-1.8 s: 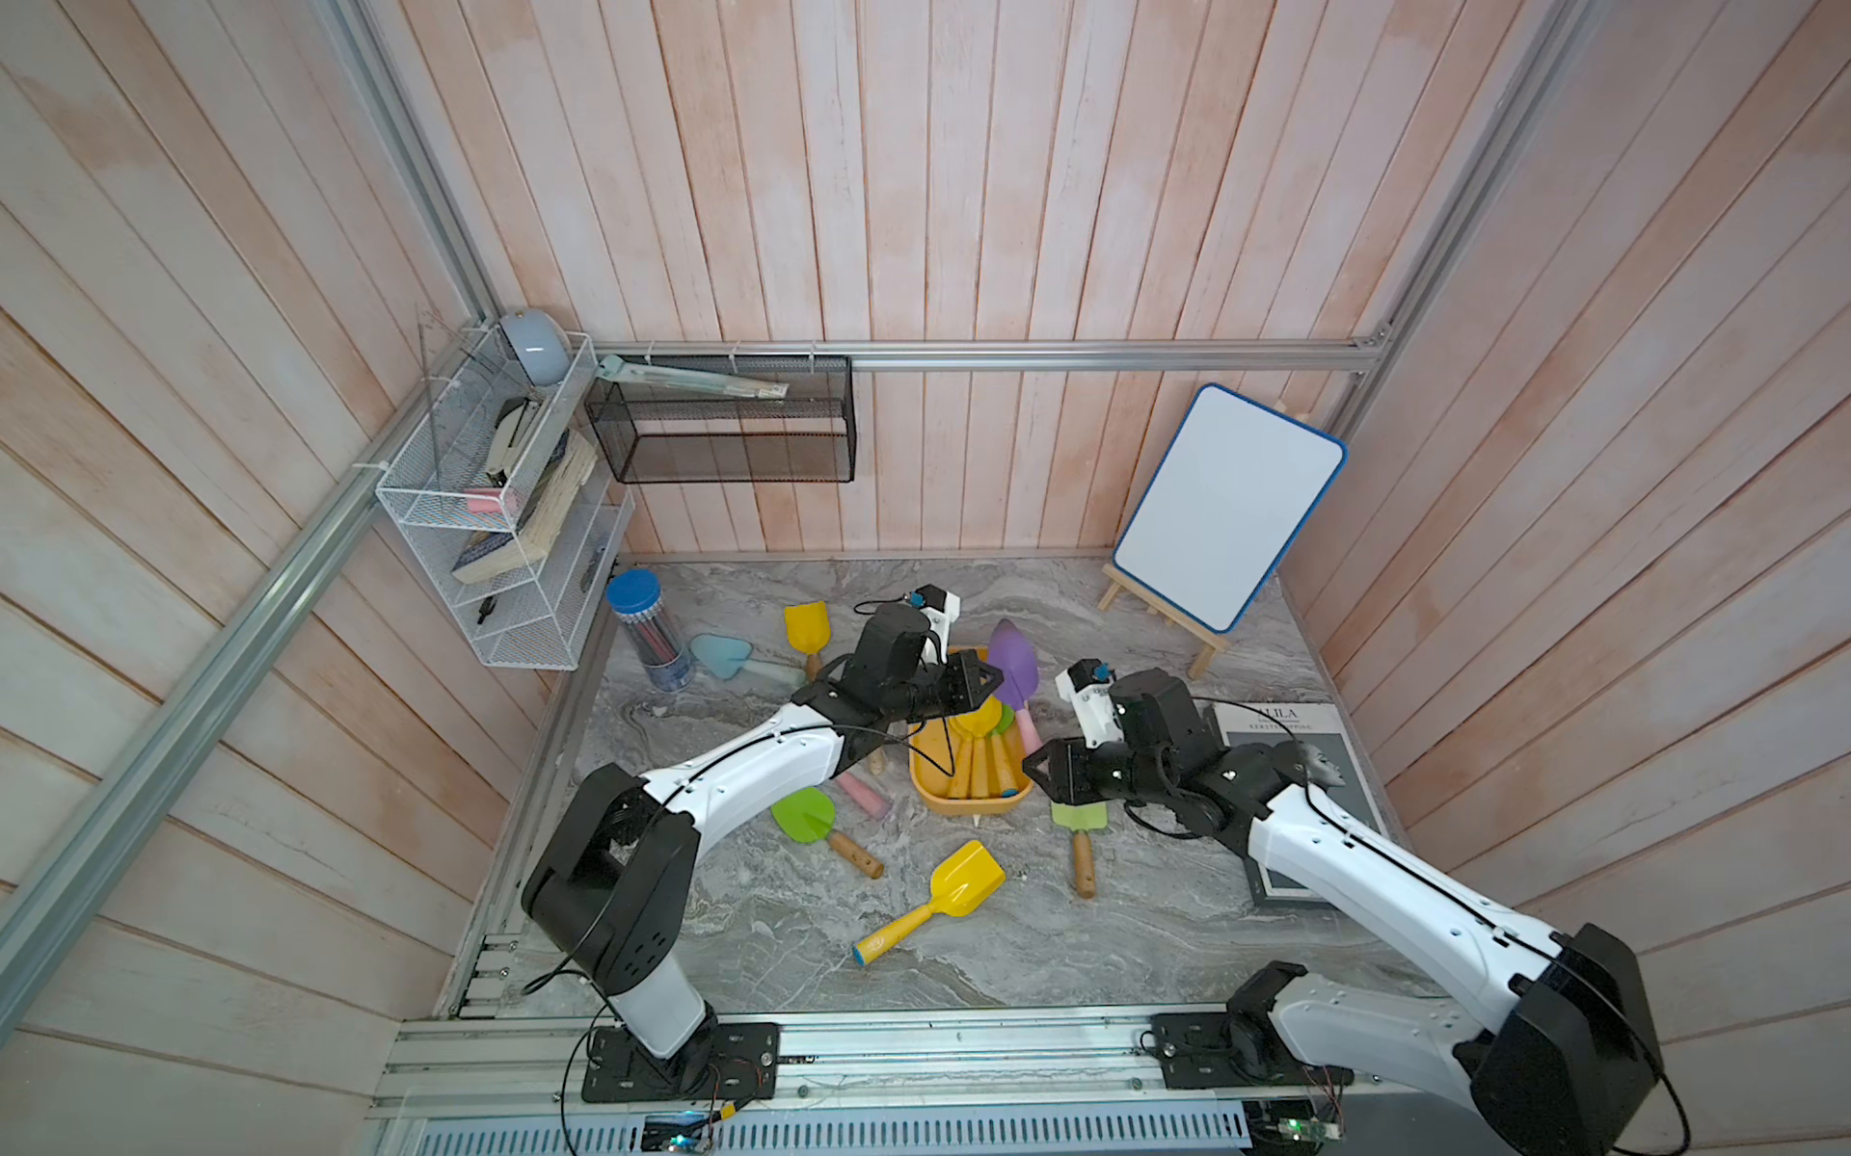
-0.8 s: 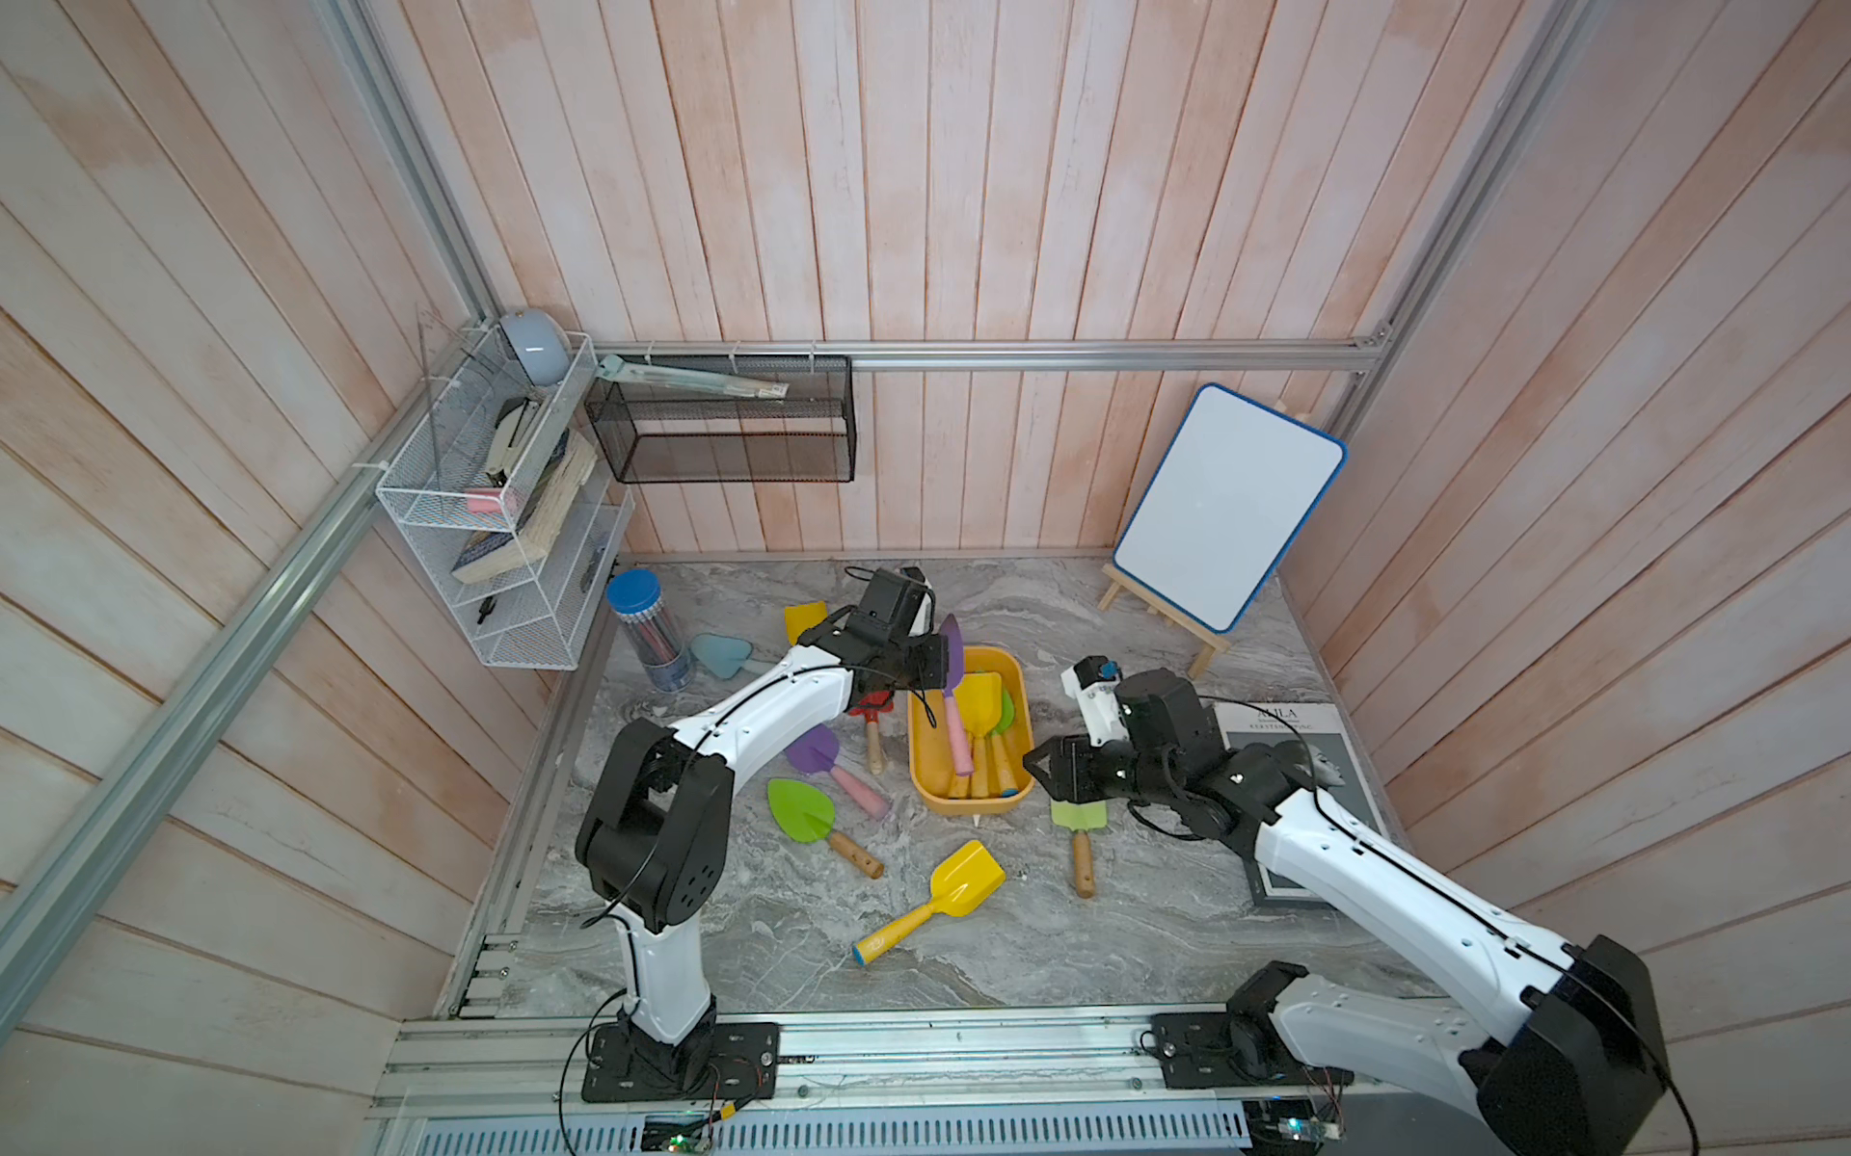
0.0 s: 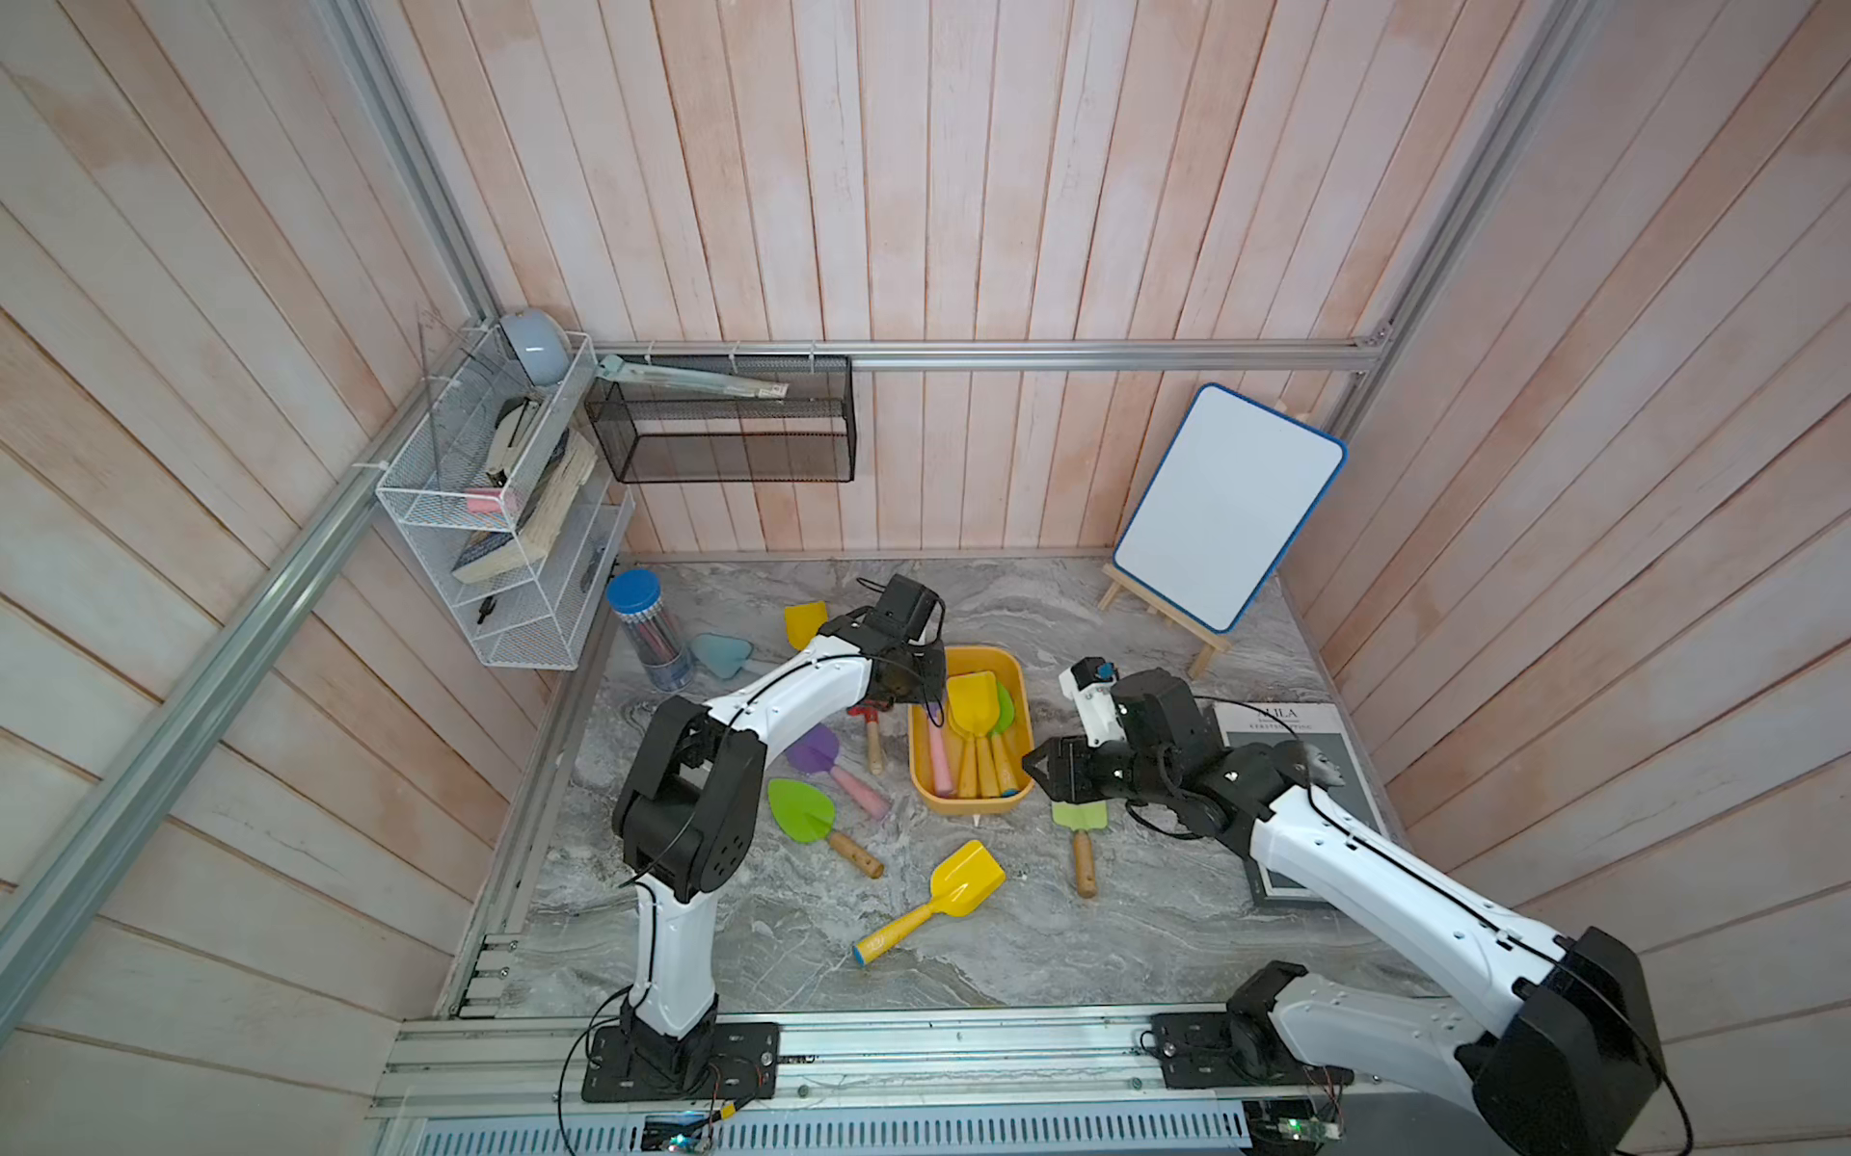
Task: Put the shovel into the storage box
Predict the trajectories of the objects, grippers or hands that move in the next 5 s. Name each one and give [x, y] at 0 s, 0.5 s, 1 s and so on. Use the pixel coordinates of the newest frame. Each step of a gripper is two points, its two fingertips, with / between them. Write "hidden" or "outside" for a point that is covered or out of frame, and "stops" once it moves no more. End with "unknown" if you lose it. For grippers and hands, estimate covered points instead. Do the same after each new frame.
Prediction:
robot's left gripper: [924, 685]/[926, 685] [928, 692]/[929, 692] [931, 691]/[933, 691] [920, 698]/[923, 698] [933, 705]/[936, 705] [945, 704]/[947, 703] [944, 709]/[964, 707] [931, 701]/[966, 700] [919, 689]/[963, 690] [922, 678]/[969, 681] [924, 661]/[973, 664]
robot's right gripper: [1024, 763]/[1054, 759] [1022, 765]/[1052, 761] [1019, 766]/[1050, 762] [1015, 766]/[1046, 762] [1014, 767]/[1044, 762] [1012, 768]/[1043, 763] [1012, 768]/[1042, 763] [1012, 768]/[1042, 764] [1011, 771]/[1040, 766] [1011, 771]/[1041, 766] [1053, 788]/[1089, 787]

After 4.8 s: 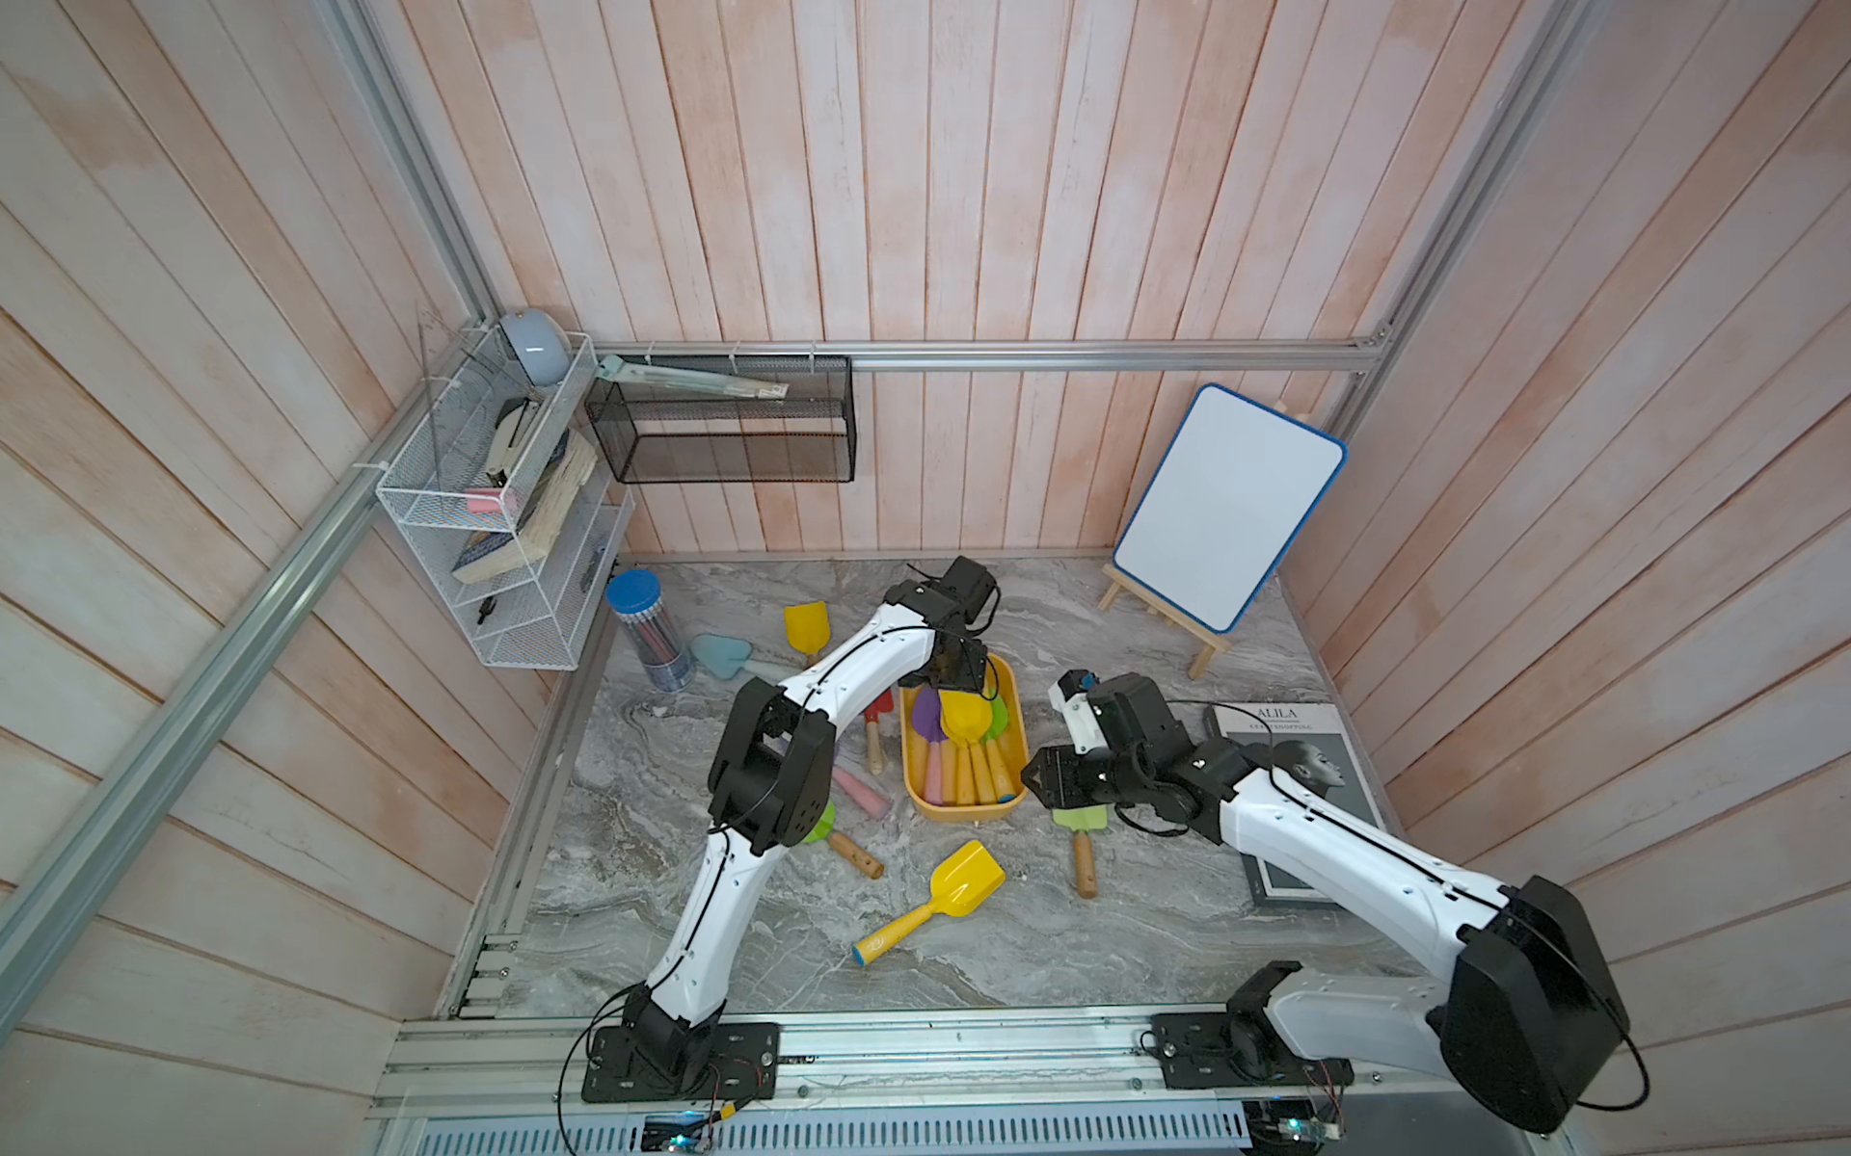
pale green shovel with wooden handle: [1079, 818] [1079, 818] [1079, 818] [1080, 817] [1083, 800] [1069, 734] [1046, 700] [1041, 702] [1034, 703] [998, 708] [966, 706]
robot's left gripper: [924, 676]/[971, 681] [922, 640]/[975, 640] [933, 680]/[983, 676] [945, 688]/[993, 683] [955, 699]/[998, 693] [987, 698]/[1012, 693] [1005, 703]/[1027, 698] [1016, 697]/[1023, 695] [1018, 695]/[1019, 695] [968, 696]/[970, 695] [945, 691]/[947, 691]
robot's right gripper: [1023, 776]/[1055, 773] [1078, 824]/[1116, 825] [1068, 861]/[1106, 863] [1074, 876]/[1098, 878] [1090, 859]/[1110, 860] [1076, 801]/[1094, 799] [1049, 774]/[1068, 772] stops

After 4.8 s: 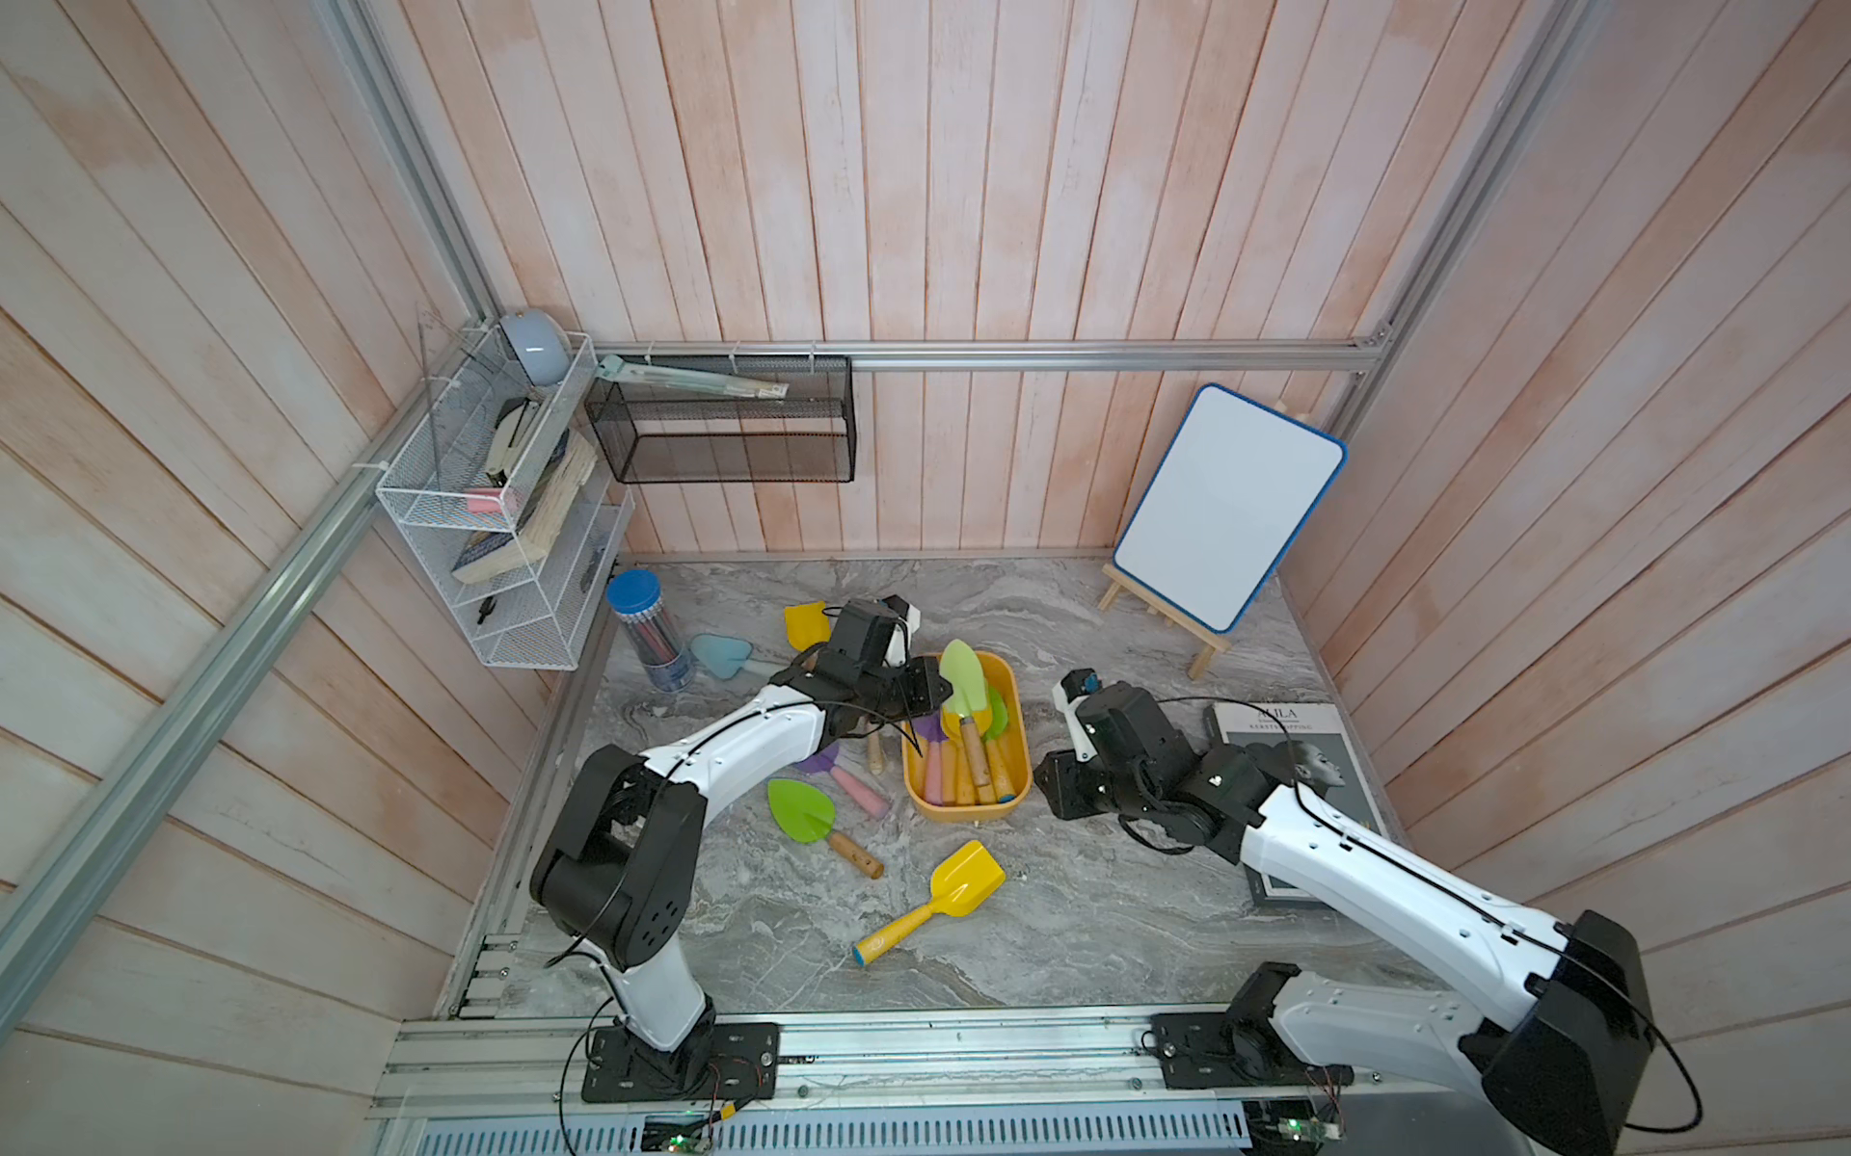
robot's left gripper: [948, 690]/[950, 690] [943, 685]/[945, 684] [937, 693]/[938, 693] [934, 703]/[935, 703] [933, 705]/[937, 705] [924, 701]/[946, 699] [927, 691]/[957, 690] [915, 694]/[952, 695] [887, 805]/[928, 814] [873, 915]/[914, 936] [865, 933]/[905, 957]

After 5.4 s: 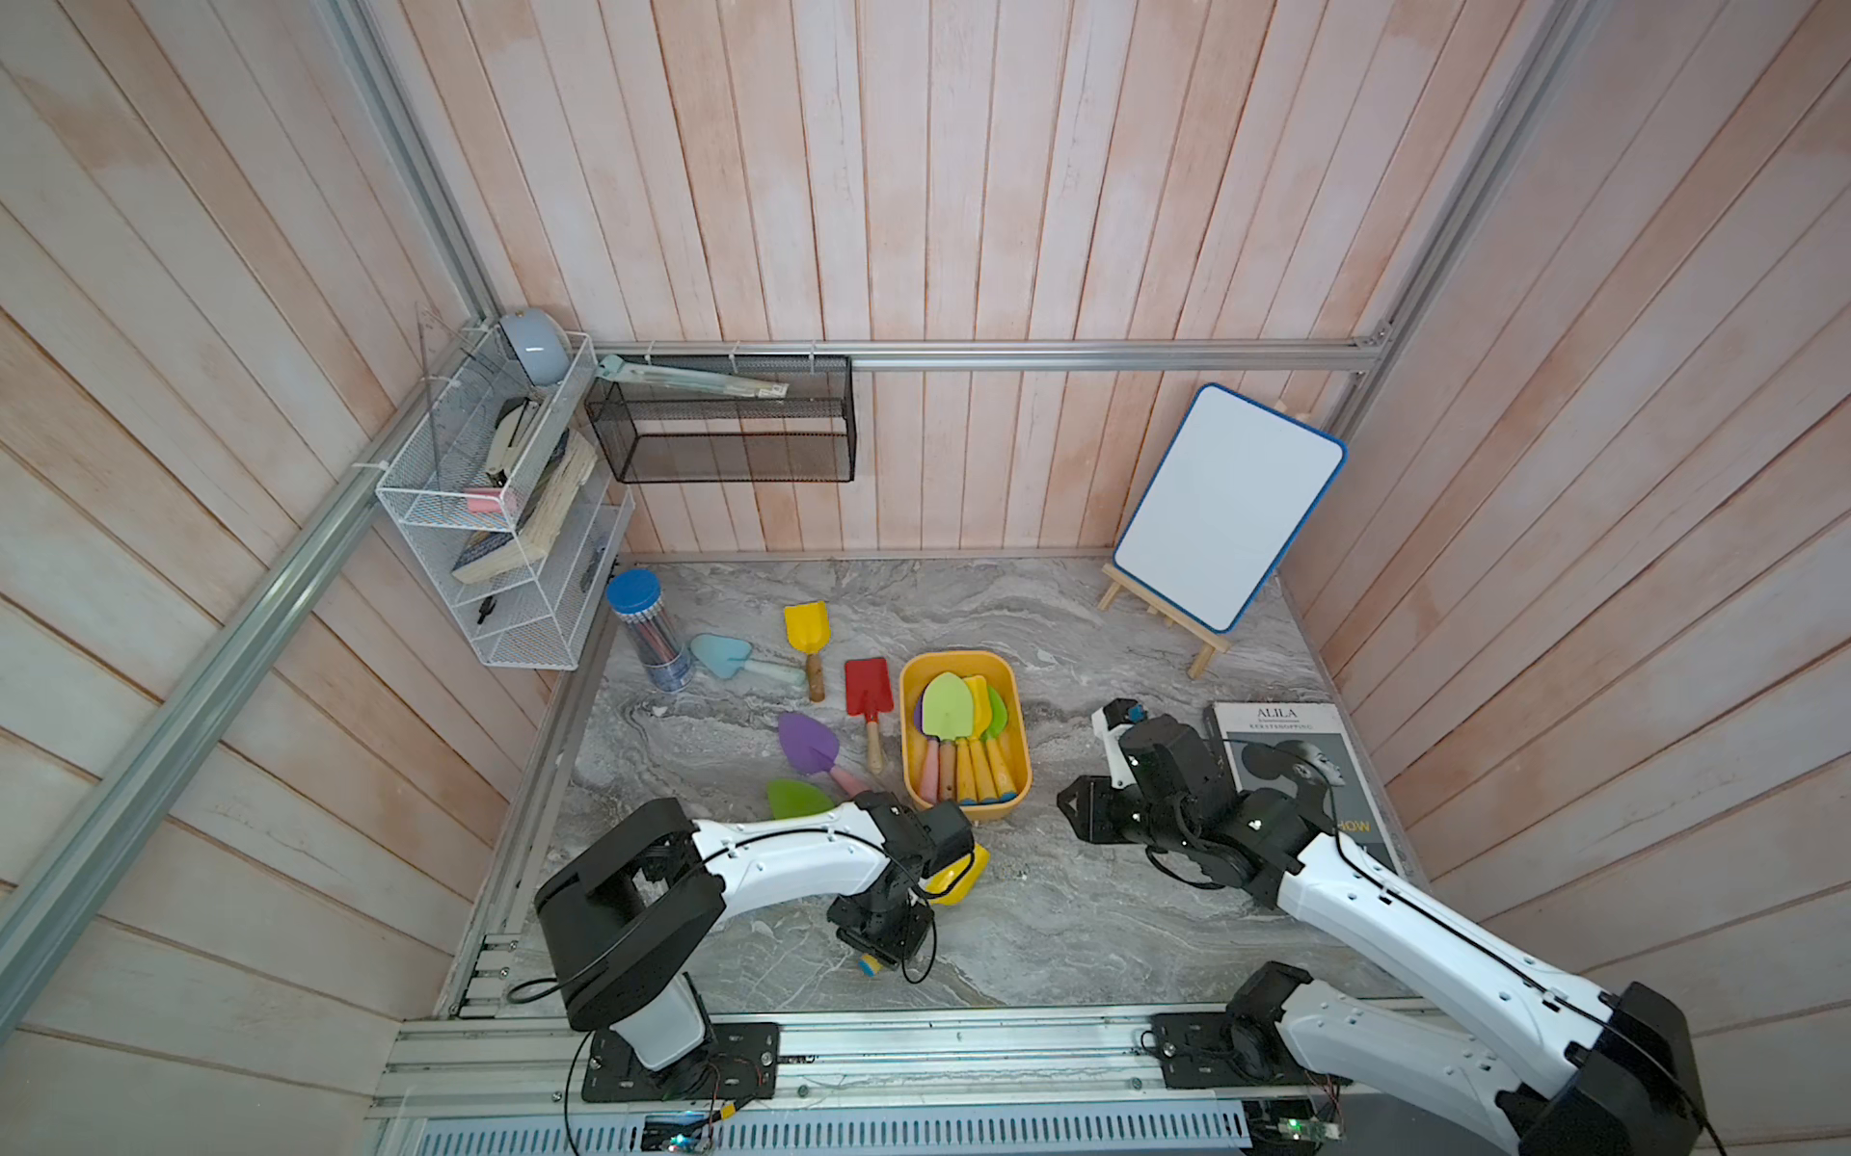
yellow scoop with blue-tipped handle: [931, 896] [925, 893] [967, 851] [1001, 805] [1002, 746] [1008, 724] [1013, 720] [1015, 722] [1016, 721] [1010, 716] [983, 709]
robot's left gripper: [870, 950]/[892, 964] [875, 955]/[892, 966] [898, 979]/[915, 993] [960, 875]/[980, 883] [965, 820]/[985, 823] [987, 806]/[1007, 809] [994, 806]/[1014, 808] [996, 807]/[1016, 809] [986, 801]/[1038, 806] [963, 783]/[1019, 787] [894, 734]/[950, 722]
robot's right gripper: [1059, 799]/[1085, 799] [1059, 799]/[1085, 799] [1060, 798]/[1085, 799] [1073, 759]/[1099, 763] [1050, 726]/[1076, 730] [1023, 711]/[1049, 713] [1026, 712]/[1049, 713] [1032, 710]/[1037, 711] [1033, 709]/[1037, 709] [1026, 701]/[1029, 701] [996, 677]/[999, 676]

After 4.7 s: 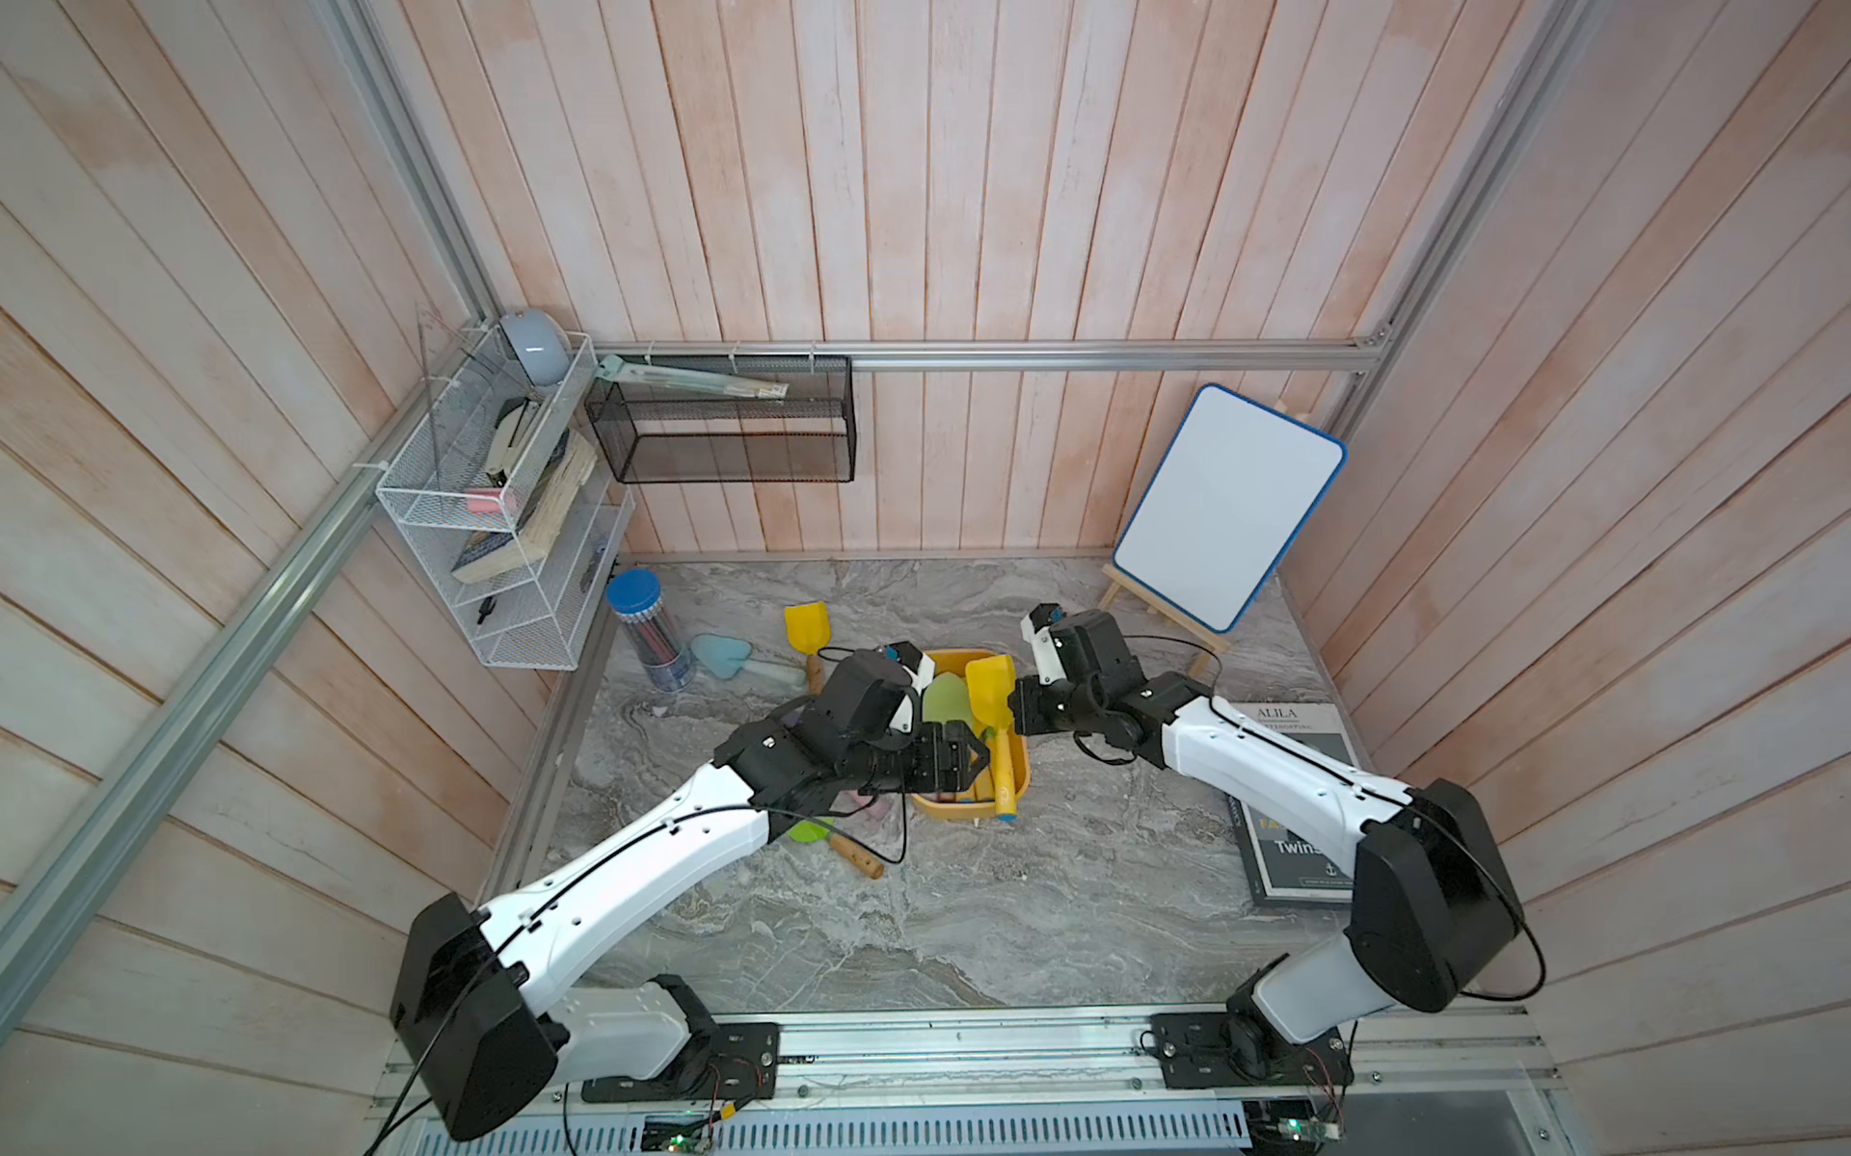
yellow scoop with blue-tipped handle: [995, 720] [975, 702] [957, 710] [940, 711] [934, 714] [931, 717] [948, 721] stops
robot's left gripper: [931, 761]/[988, 757] [886, 739]/[942, 726] [893, 735]/[946, 722] [901, 744]/[952, 732] [903, 749]/[955, 737] [904, 753]/[955, 741] [904, 754]/[956, 742] [901, 759]/[953, 745] [885, 776]/[940, 757] [862, 823]/[916, 790] [840, 880]/[885, 838]
robot's right gripper: [1010, 701]/[1014, 700] [987, 681]/[991, 681] [971, 691]/[974, 692] [953, 689]/[955, 689] [942, 695]/[945, 695] [941, 698]/[944, 699] [946, 712]/[949, 713] [942, 716]/[956, 717] [951, 714]/[974, 714] [980, 682]/[1005, 680] [997, 701]/[1020, 697]

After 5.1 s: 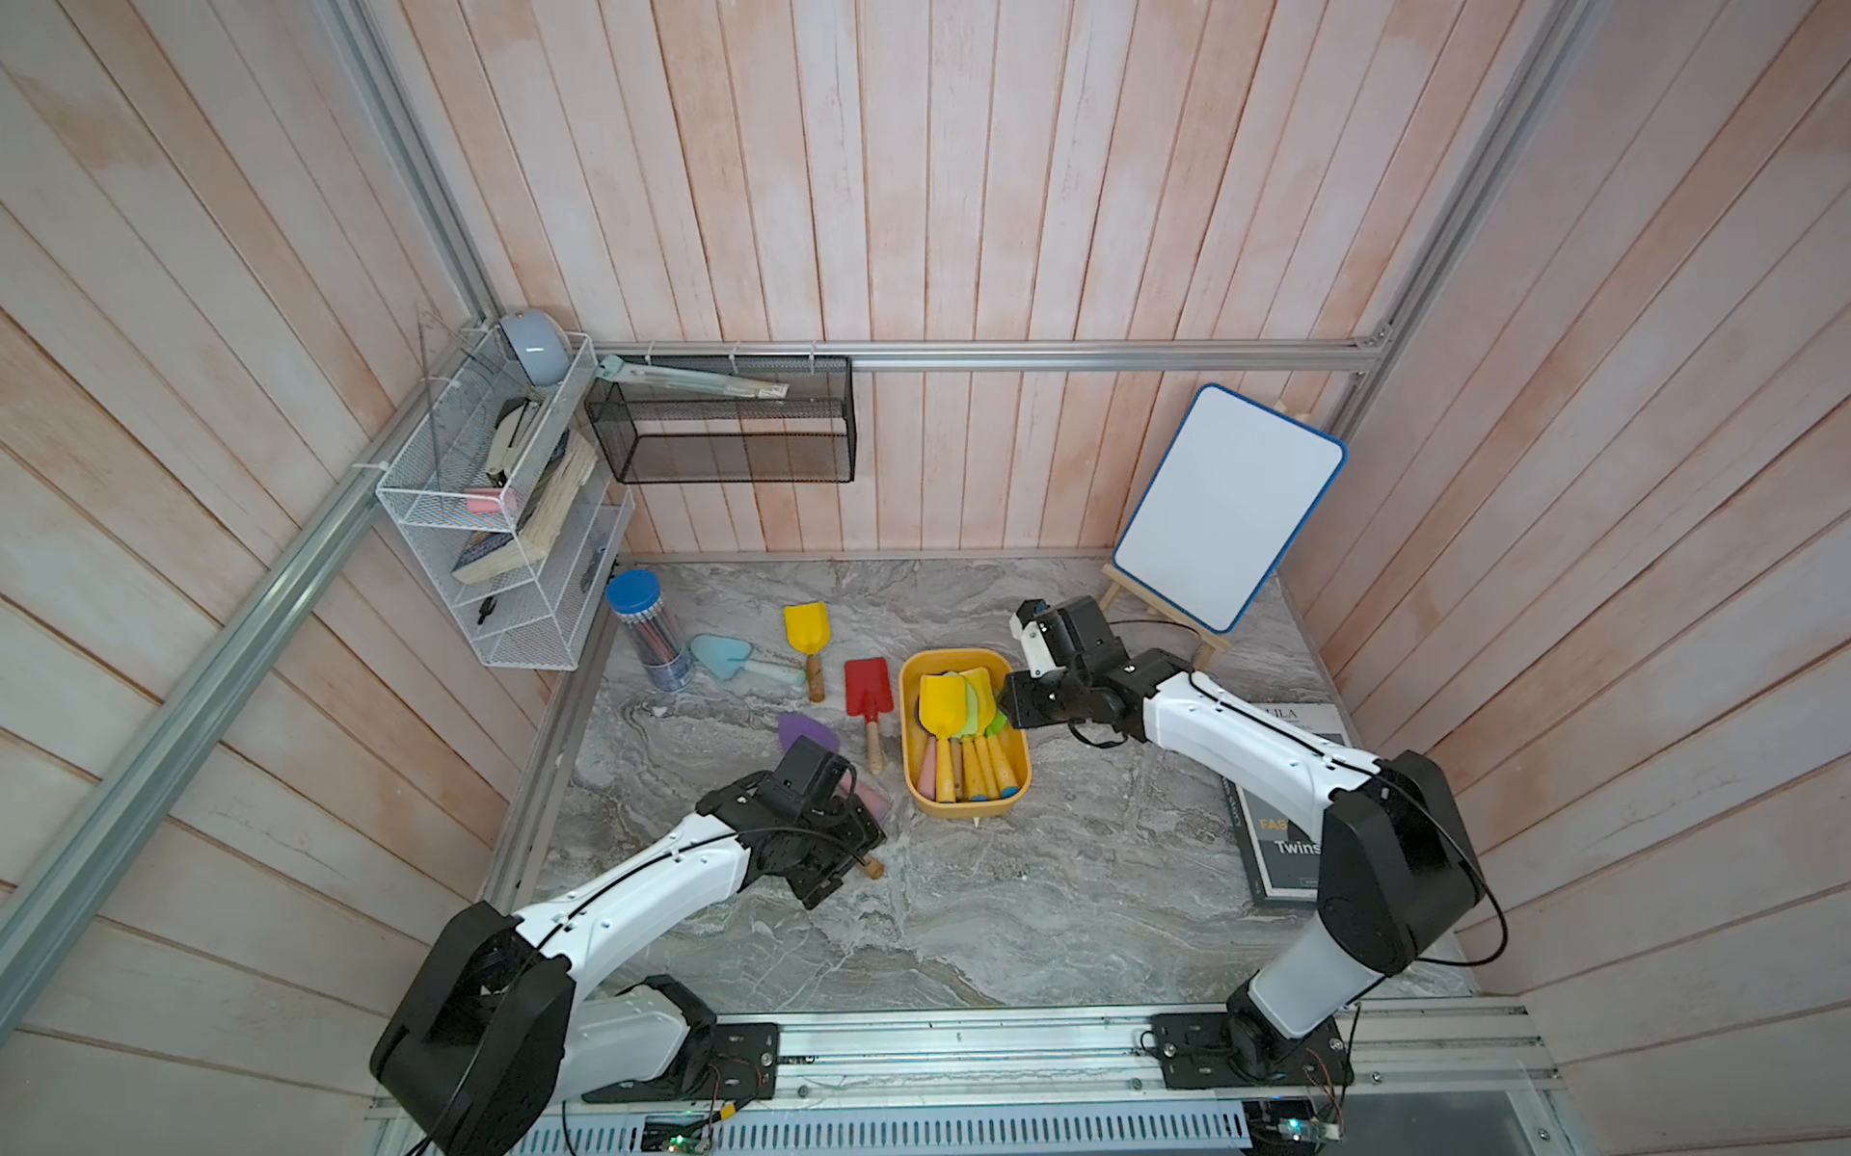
bright green pointed shovel with wooden handle: [819, 824] [819, 826] [813, 827] [799, 778] [871, 731] [918, 709] [929, 699] [933, 696] [945, 694] [962, 685] [963, 709]
robot's left gripper: [840, 880]/[883, 838] [839, 889]/[873, 854] [849, 879]/[862, 865] [829, 845]/[844, 832] [880, 803]/[897, 795] [920, 782]/[936, 776] [932, 770]/[946, 764] [936, 767]/[951, 761] [947, 766]/[962, 760] [942, 766]/[982, 751] [936, 767]/[976, 754]
robot's right gripper: [998, 702]/[1021, 699] [1012, 709]/[1032, 707] [1012, 710]/[1031, 708] [995, 710]/[1012, 708] [949, 696]/[965, 695] [936, 682]/[950, 683] [940, 675]/[955, 676] [946, 680]/[962, 681] [948, 678]/[950, 678] [971, 670]/[973, 670] [971, 688]/[973, 688]

